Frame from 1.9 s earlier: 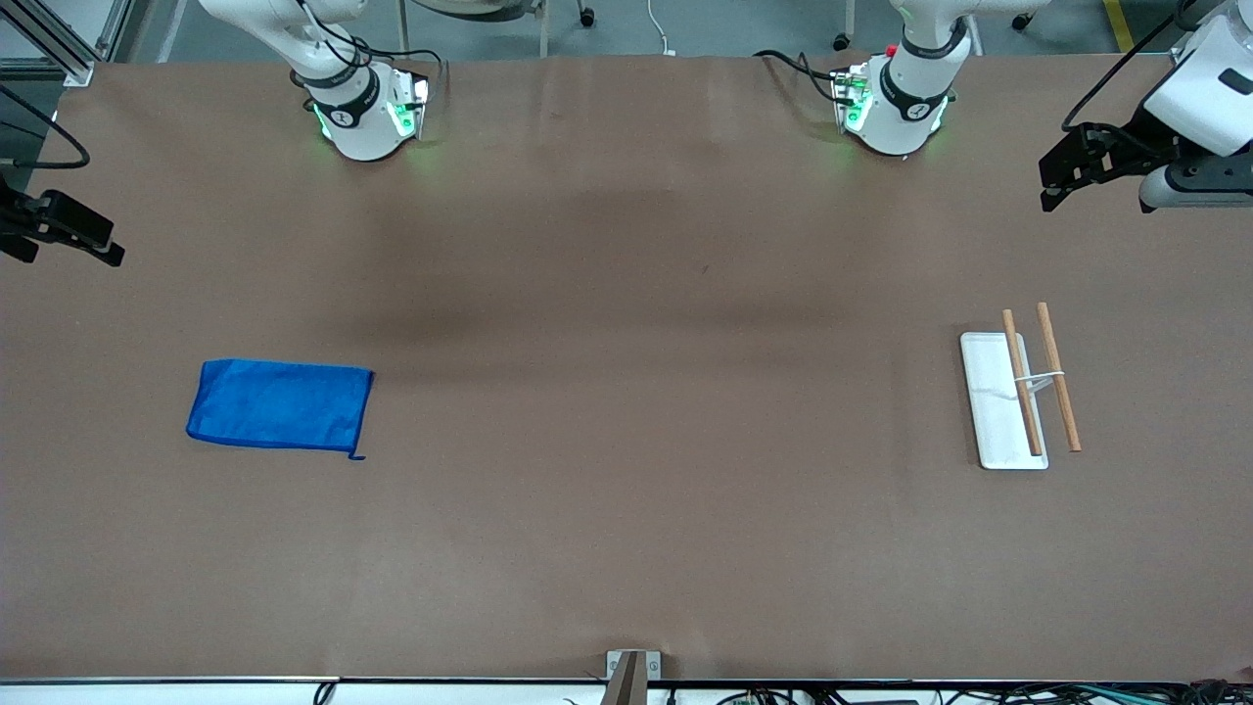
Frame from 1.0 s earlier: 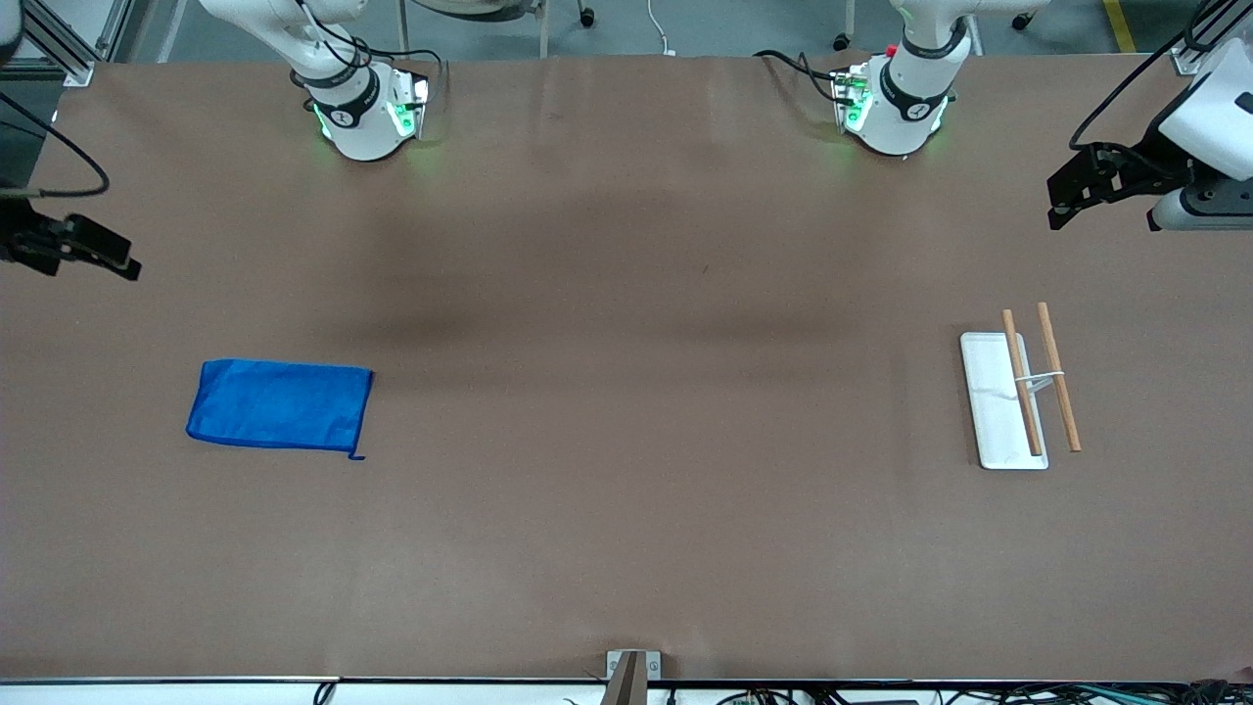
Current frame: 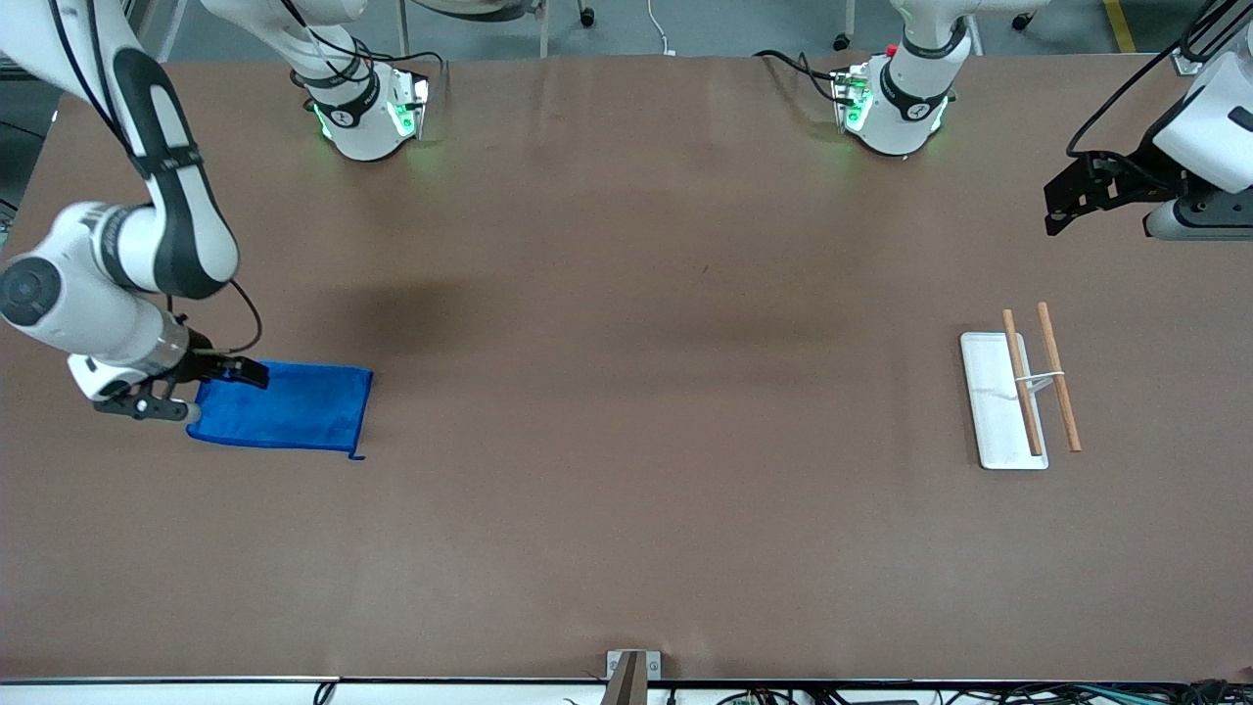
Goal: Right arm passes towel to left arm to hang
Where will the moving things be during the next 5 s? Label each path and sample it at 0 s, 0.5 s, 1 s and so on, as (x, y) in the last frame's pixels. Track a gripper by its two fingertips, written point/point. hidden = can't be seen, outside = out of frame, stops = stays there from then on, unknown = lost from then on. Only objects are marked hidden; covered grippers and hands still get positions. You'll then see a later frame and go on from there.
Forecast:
blue towel: (280, 405) (280, 405) (280, 405) (280, 409) (283, 411) (314, 393) (391, 365) (491, 324) (559, 284) (605, 255) (619, 253)
robot's left gripper: (1052, 229)/(1141, 230) (1052, 229)/(1141, 230) (1051, 229)/(1141, 230) (1050, 228)/(1140, 230) (1051, 229)/(1141, 230) (1049, 230)/(1139, 232) (934, 273)/(998, 287) (834, 296)/(867, 324) (771, 316)/(769, 344) (700, 283)/(687, 305) (655, 285)/(640, 299)
robot's right gripper: (208, 375)/(260, 381) (239, 398)/(287, 405) (252, 405)/(296, 413) (266, 413)/(283, 416) (265, 410)/(272, 411) (285, 391)/(292, 391) (365, 362)/(370, 362) (482, 315)/(485, 313) (544, 273)/(545, 272) (588, 247)/(588, 246) (603, 244)/(603, 244)

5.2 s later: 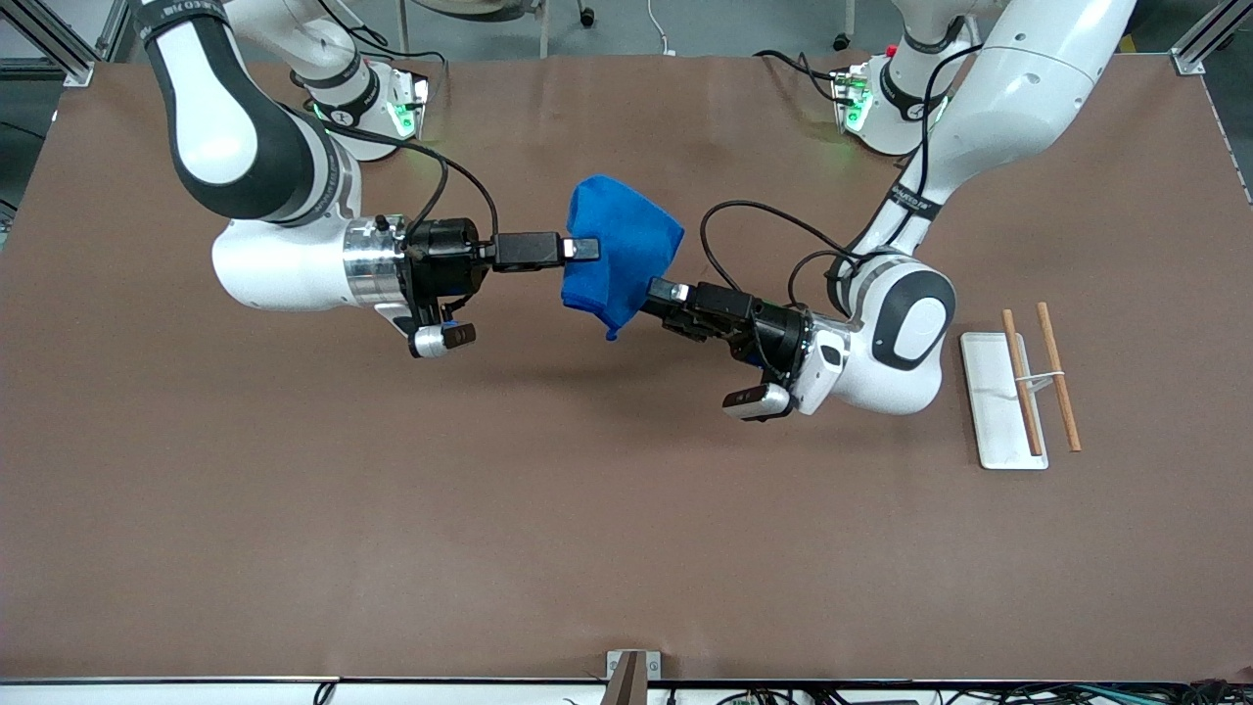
blue towel: (623, 253) (628, 260) (632, 289) (636, 319) (723, 361) (749, 377) (817, 379) (909, 371) (993, 365) (1018, 368) (1041, 370)
robot's left gripper: (649, 285)/(635, 297) (657, 297)/(648, 305) (660, 305)/(659, 306) (667, 310)/(667, 310) (707, 326)/(707, 327) (753, 348)/(754, 348) (852, 373)/(854, 373) (954, 376)/(956, 375) (1041, 354)/(1042, 353) (1089, 351)/(1091, 350) (1112, 349)/(1114, 348)
robot's right gripper: (607, 246)/(606, 245) (615, 245)/(614, 245) (613, 247)/(613, 246) (597, 260)/(594, 257) (481, 342)/(489, 341) (345, 387)/(371, 390) (225, 389)/(270, 393) (98, 346)/(167, 347) outside/(76, 250) outside/(61, 214) (4, 233)/(85, 239)

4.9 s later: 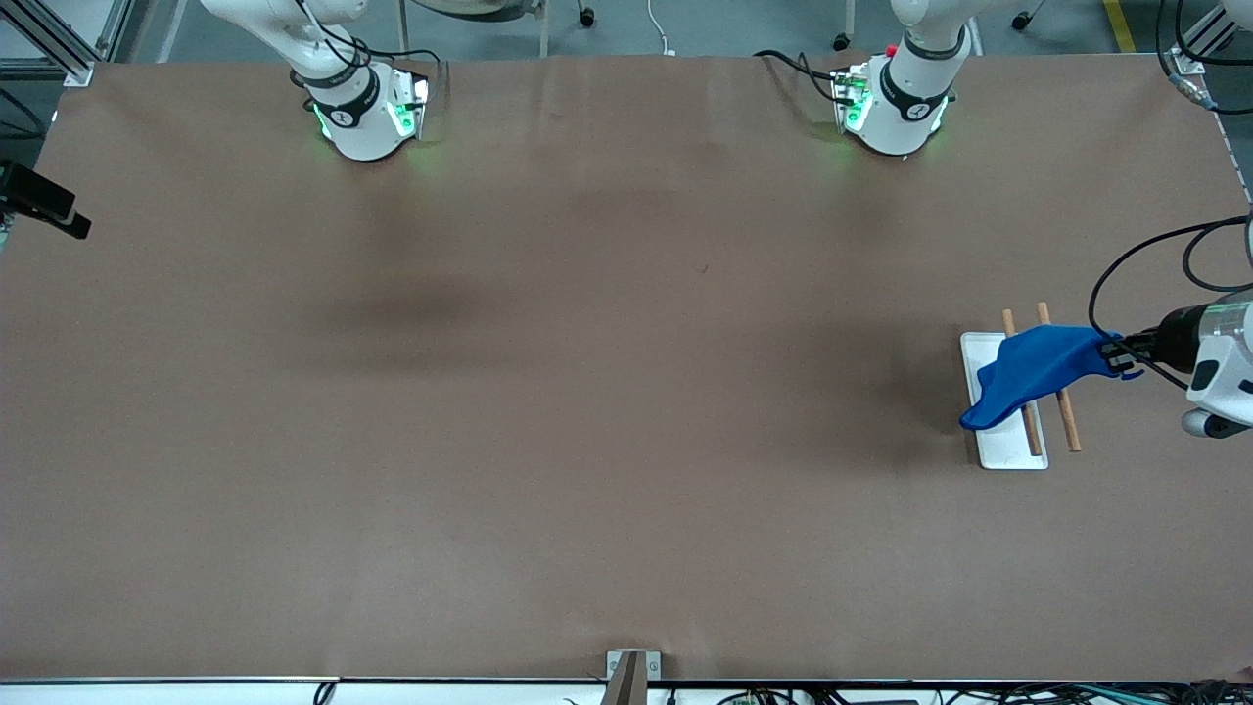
robot's left gripper: (1102, 350)/(1104, 350) (1142, 342)/(1144, 342) (1150, 351)/(1151, 351) (1162, 356)/(1164, 356) (1153, 360)/(1181, 356) (1173, 370)/(1245, 368) (1125, 337)/(1210, 334) (1112, 308)/(1204, 311) (1072, 240)/(1158, 243) (1033, 206)/(1118, 207) (1042, 220)/(1126, 221)
robot's right gripper: (3, 224)/(84, 230) (14, 258)/(97, 264) (20, 264)/(103, 269) stops

